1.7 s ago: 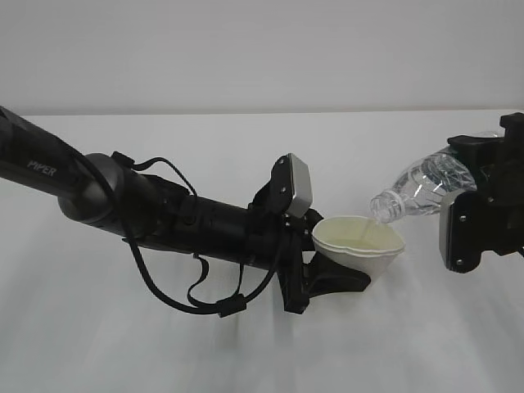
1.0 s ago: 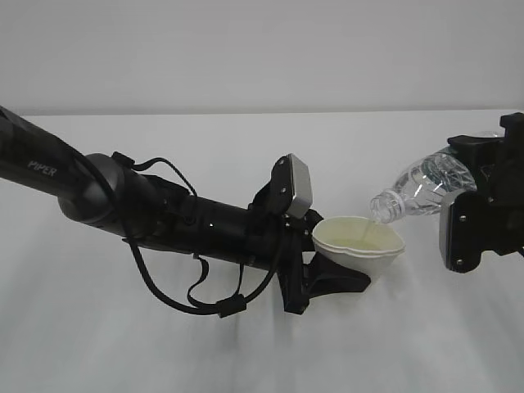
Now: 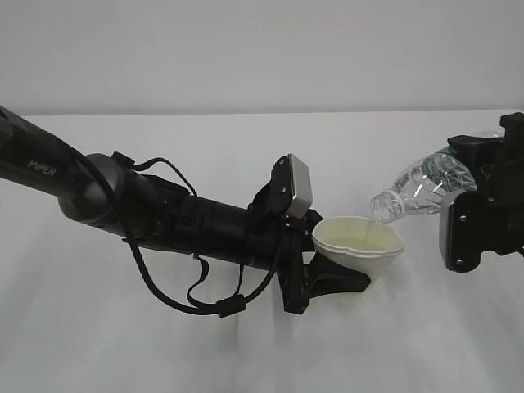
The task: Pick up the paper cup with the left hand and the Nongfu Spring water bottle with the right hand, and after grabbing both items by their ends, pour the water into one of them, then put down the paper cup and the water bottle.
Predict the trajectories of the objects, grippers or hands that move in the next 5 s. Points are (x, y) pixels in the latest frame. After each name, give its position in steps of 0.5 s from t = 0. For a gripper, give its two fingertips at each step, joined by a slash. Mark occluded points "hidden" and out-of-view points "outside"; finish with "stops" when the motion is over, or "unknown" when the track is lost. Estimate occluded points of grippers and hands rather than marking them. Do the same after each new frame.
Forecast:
white paper cup: (358, 249) (358, 249) (358, 250) (358, 250) (358, 250) (358, 250) (358, 250) (358, 250) (358, 249) (357, 240) (356, 231)
clear water bottle with green label: (445, 178) (445, 177) (445, 177) (445, 177) (445, 177) (445, 178) (445, 178) (445, 177) (446, 175) (447, 167) (457, 149)
robot's left gripper: (359, 252)/(368, 279) (359, 252)/(368, 279) (359, 252)/(367, 279) (359, 253)/(367, 280) (359, 253)/(367, 280) (359, 253)/(367, 280) (359, 253)/(367, 280) (359, 253)/(367, 280) (359, 251)/(367, 279) (359, 243)/(369, 269) (359, 233)/(370, 257)
robot's right gripper: (455, 176)/(457, 144) (455, 175)/(456, 143) (454, 175)/(455, 143) (454, 175)/(455, 143) (454, 175)/(455, 143) (454, 175)/(455, 143) (454, 175)/(455, 143) (454, 175)/(455, 143) (453, 175)/(457, 143) (449, 174)/(462, 142) (445, 165)/(470, 136)

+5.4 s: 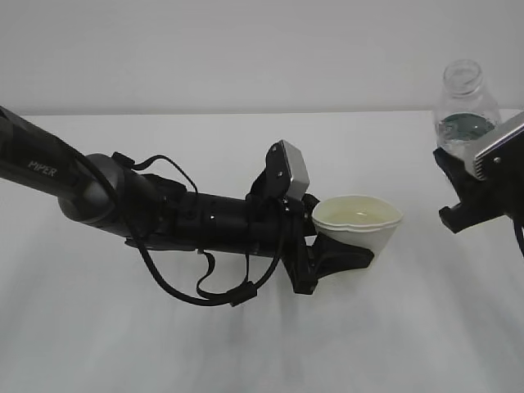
clear water bottle with green label: (468, 129) (475, 121) (457, 159) (447, 163) (436, 166) (429, 169) (432, 167) (434, 176) (431, 183) (429, 186) (430, 190)
robot's right gripper: (442, 157)/(474, 136) (438, 152)/(472, 143) (422, 187)/(452, 182) (409, 179)/(437, 175) (398, 194)/(425, 190) (400, 193)/(426, 188) (404, 189)/(431, 185) (406, 201)/(433, 197) (402, 209)/(429, 205) (400, 210)/(428, 205) (396, 211)/(433, 206)

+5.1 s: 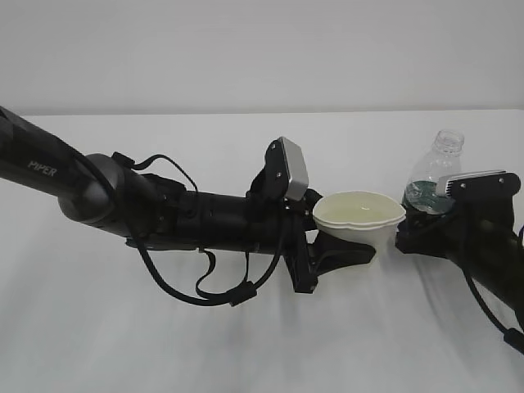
white paper cup: (359, 225) (356, 226) (354, 225) (350, 219) (322, 200) (277, 184) (241, 173) (206, 163) (186, 162) (179, 163) (174, 164)
robot's left gripper: (361, 224)/(372, 249) (361, 224)/(372, 249) (355, 221)/(369, 249) (354, 218)/(368, 245) (322, 198)/(336, 222) (282, 180)/(295, 200) (240, 169)/(252, 186) (214, 162)/(227, 177) (194, 161)/(207, 175) (181, 159)/(194, 173) (180, 159)/(193, 173)
robot's right gripper: (396, 212)/(434, 207) (398, 224)/(437, 218) (411, 222)/(454, 215) (421, 229)/(465, 223) (422, 223)/(466, 216) stops

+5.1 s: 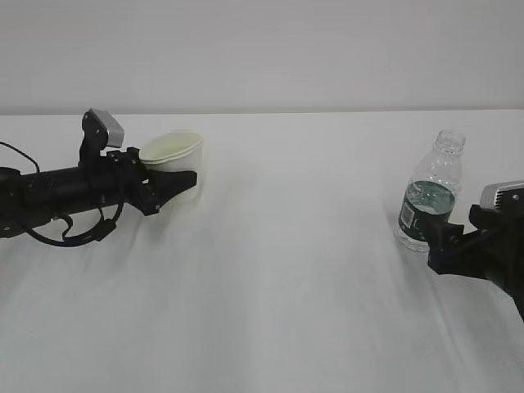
white paper cup: (174, 165) (168, 169) (163, 173) (161, 176) (160, 181) stops
robot's left gripper: (180, 162)/(193, 175) (175, 166)/(190, 178) (168, 169)/(184, 181) (163, 173)/(180, 184) (163, 176)/(180, 187) (162, 180)/(179, 191) (164, 182)/(181, 194) (162, 182)/(184, 197) (161, 181)/(184, 196) (157, 178)/(182, 194) (156, 176)/(182, 192)
robot's right gripper: (423, 222)/(467, 216) (423, 222)/(467, 216) (423, 222)/(467, 216) (423, 222)/(467, 216) (423, 223)/(467, 216) (423, 223)/(467, 216) (423, 223)/(467, 216) (422, 223)/(467, 216) (426, 211)/(471, 204) (428, 204)/(474, 198) (427, 204)/(472, 198)

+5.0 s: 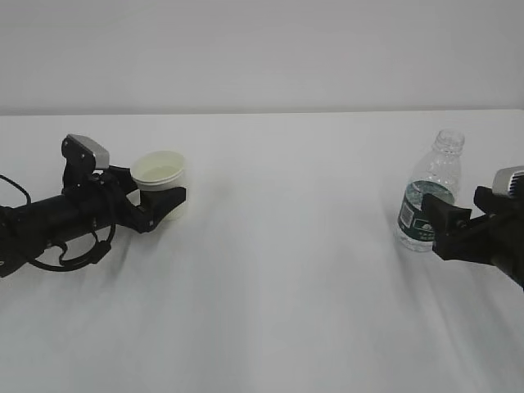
robot's left gripper: (156, 176)/(182, 192) (156, 176)/(182, 192) (160, 180)/(186, 197) (139, 181)/(165, 198) (130, 182)/(157, 199) (109, 176)/(140, 189) (87, 134)/(120, 143) (47, 59)/(85, 69) (3, 11)/(43, 17) outside outside
robot's right gripper: (427, 204)/(472, 198) (426, 205)/(472, 198) (426, 205)/(472, 198) (426, 205)/(472, 198) (426, 205)/(472, 198) (428, 192)/(474, 186) (455, 147)/(506, 143) (507, 113)/outside outside outside outside

